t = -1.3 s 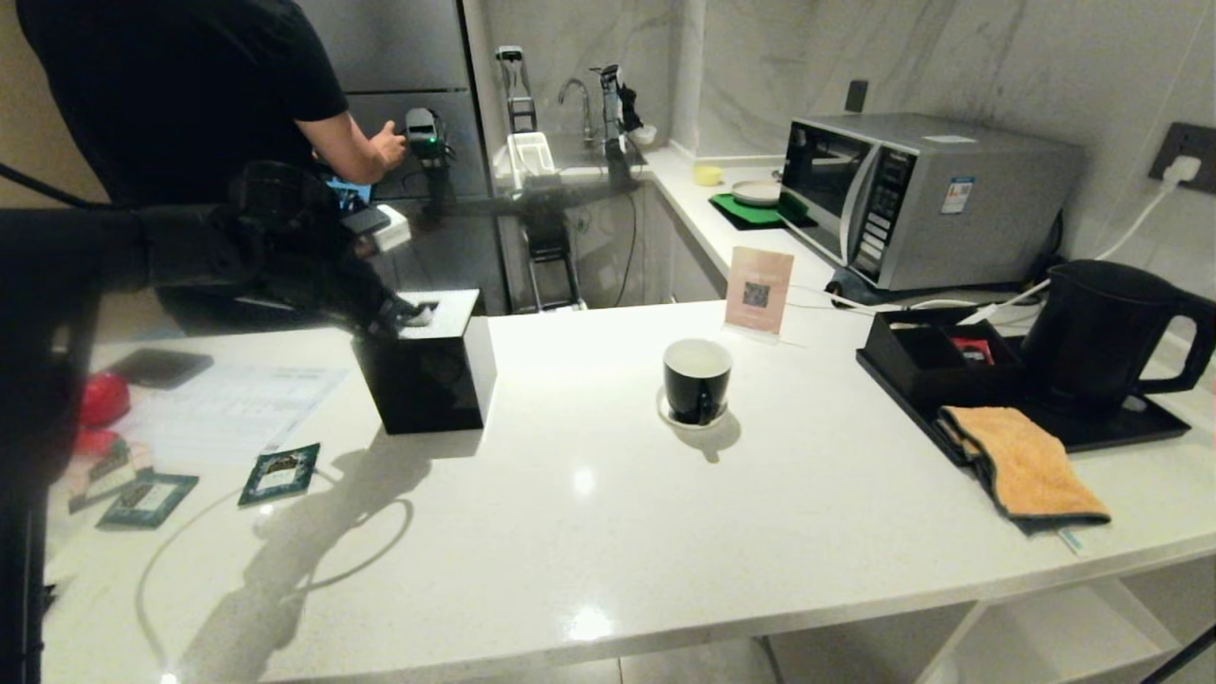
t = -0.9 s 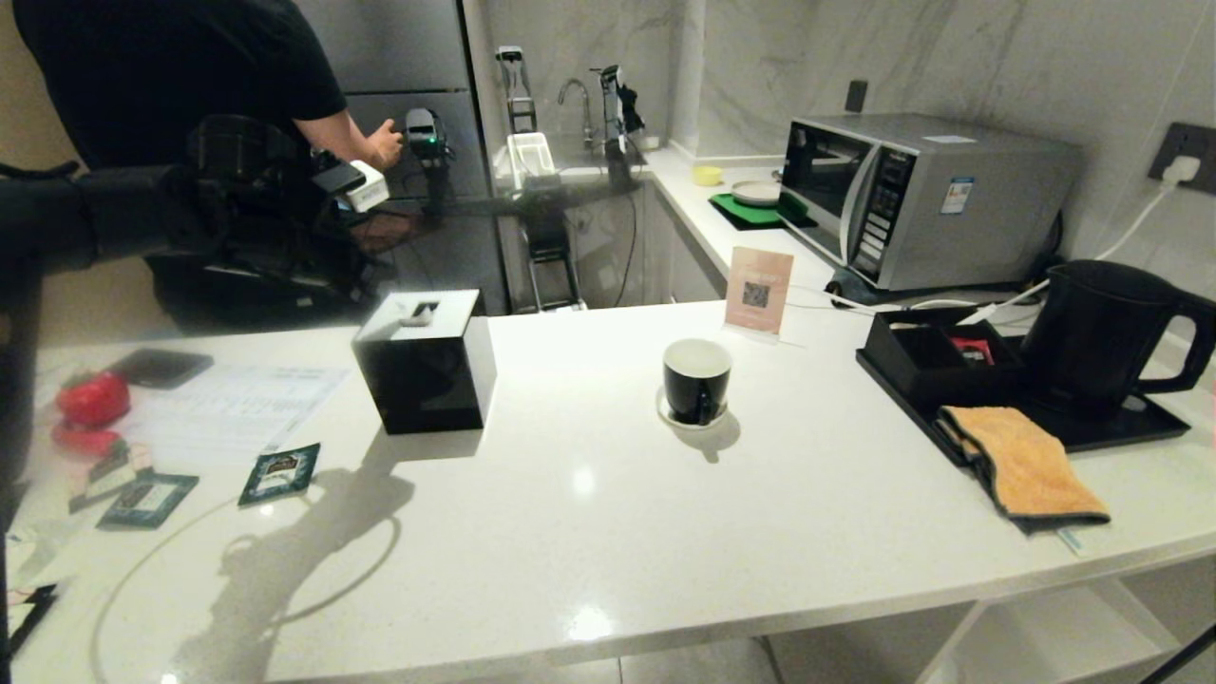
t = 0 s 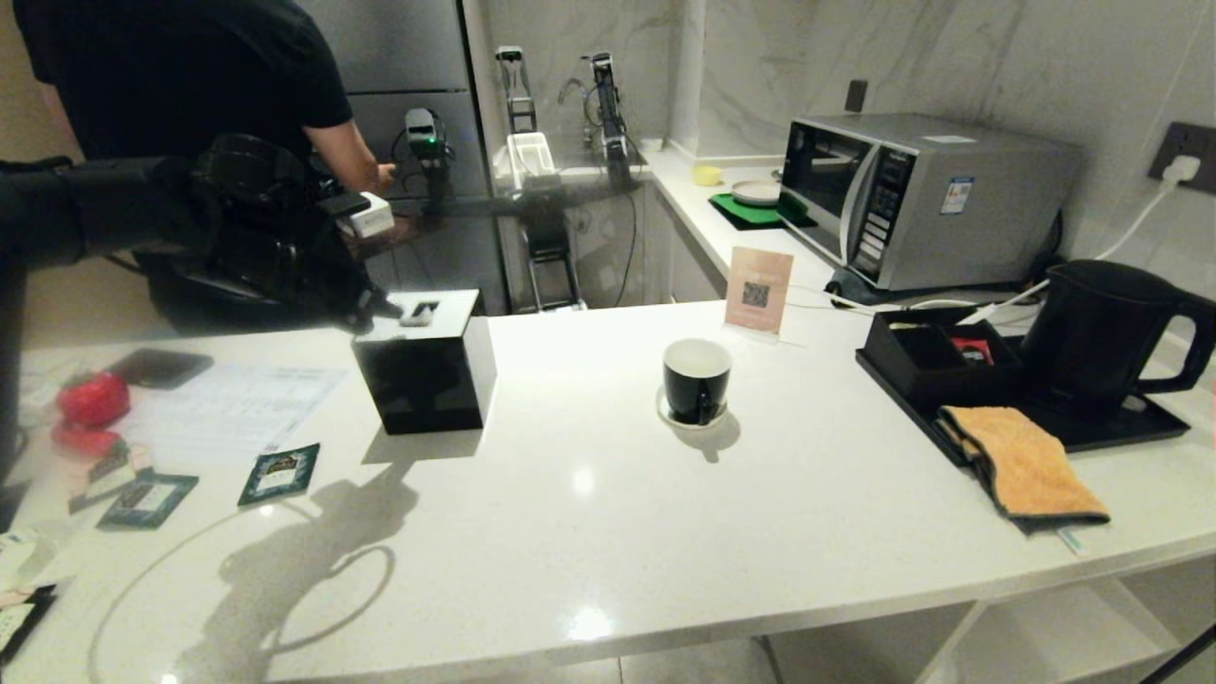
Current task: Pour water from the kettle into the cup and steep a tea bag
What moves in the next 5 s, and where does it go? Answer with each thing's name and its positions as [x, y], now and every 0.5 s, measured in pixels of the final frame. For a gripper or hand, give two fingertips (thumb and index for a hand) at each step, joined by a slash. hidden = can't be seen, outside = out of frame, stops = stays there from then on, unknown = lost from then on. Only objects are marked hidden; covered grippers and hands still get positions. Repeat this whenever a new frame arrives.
human hand on the right: [384, 165]/[395, 169] [395, 178]/[407, 184] [407, 182]/[420, 190] [408, 188]/[422, 196] [410, 191]/[425, 198] [414, 192]/[429, 197] [417, 197]/[431, 202] [418, 199]/[432, 205] [417, 196]/[433, 202] [398, 185]/[415, 196] [379, 174]/[397, 189]
robot's left gripper: [397, 317]/[398, 318] [399, 332]/[400, 333] [406, 322]/[407, 323] [418, 317]/[419, 317] [425, 324]/[426, 325] [423, 321]/[424, 322] [424, 311]/[425, 312] [424, 283]/[426, 284] [417, 251]/[419, 252] [388, 208]/[389, 209] [313, 221]/[316, 221]

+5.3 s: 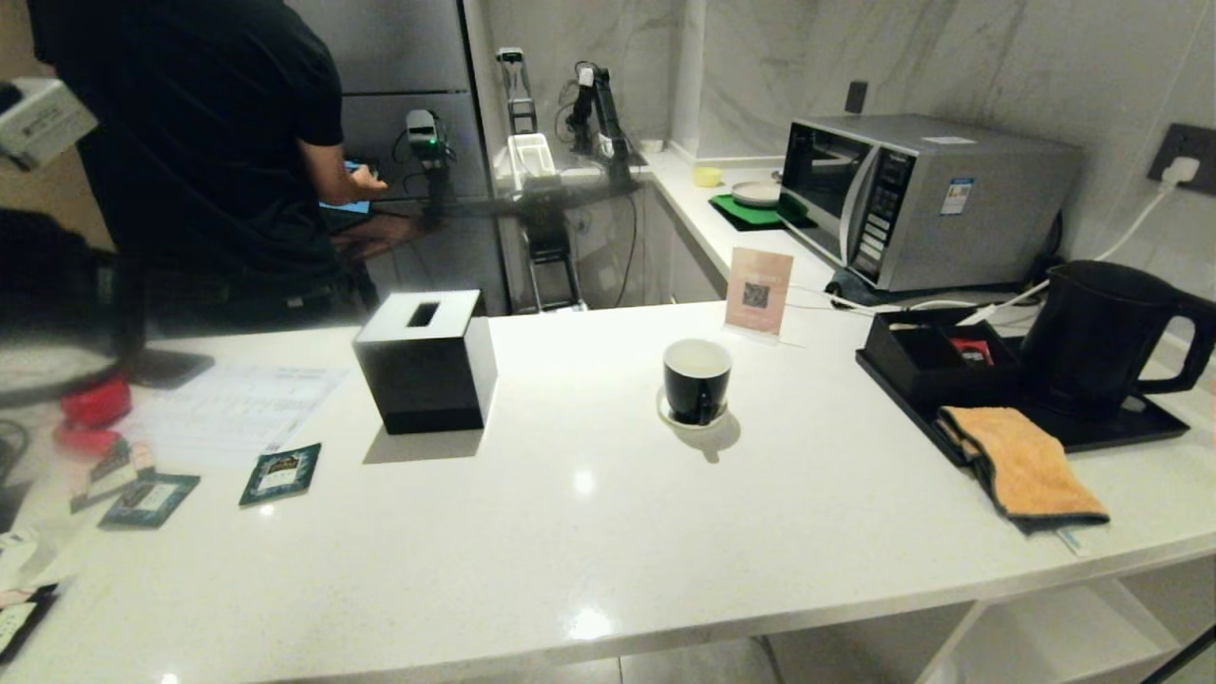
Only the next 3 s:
human hand on the right: [367, 167]/[386, 184] [362, 172]/[373, 191] [358, 176]/[361, 197] [371, 167]/[387, 185] [392, 155]/[399, 171] [401, 150]/[411, 166] [406, 152]/[417, 167]
robot's left gripper: [231, 295]/[233, 296] [188, 486]/[191, 487] [181, 672]/[184, 673] outside outside stops

